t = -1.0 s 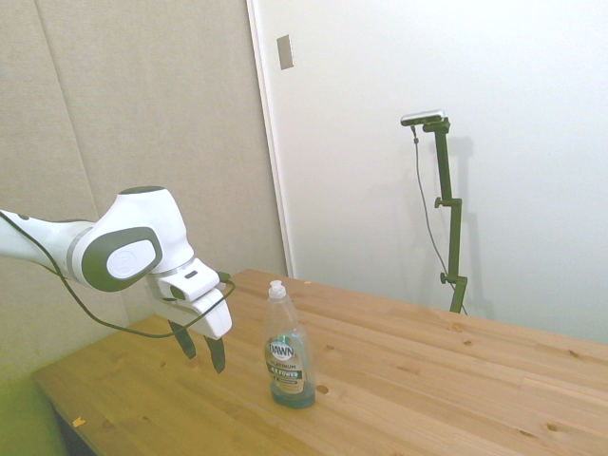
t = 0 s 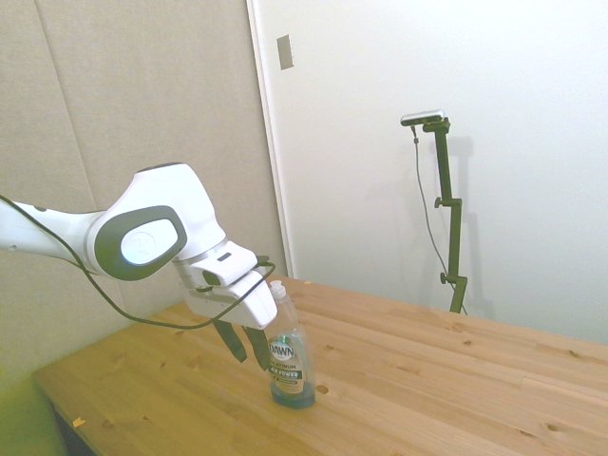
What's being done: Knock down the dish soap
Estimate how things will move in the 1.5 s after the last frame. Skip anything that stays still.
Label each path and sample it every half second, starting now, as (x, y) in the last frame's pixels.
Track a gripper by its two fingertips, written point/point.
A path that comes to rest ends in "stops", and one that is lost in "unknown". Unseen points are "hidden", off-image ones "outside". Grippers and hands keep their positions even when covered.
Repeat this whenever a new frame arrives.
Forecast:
Dawn dish soap bottle: (288, 353) (289, 353) (300, 350) (314, 348)
robot gripper: (242, 361)/(265, 370) (261, 353)/(272, 357) (282, 337)/(286, 339) (295, 323)/(298, 324)

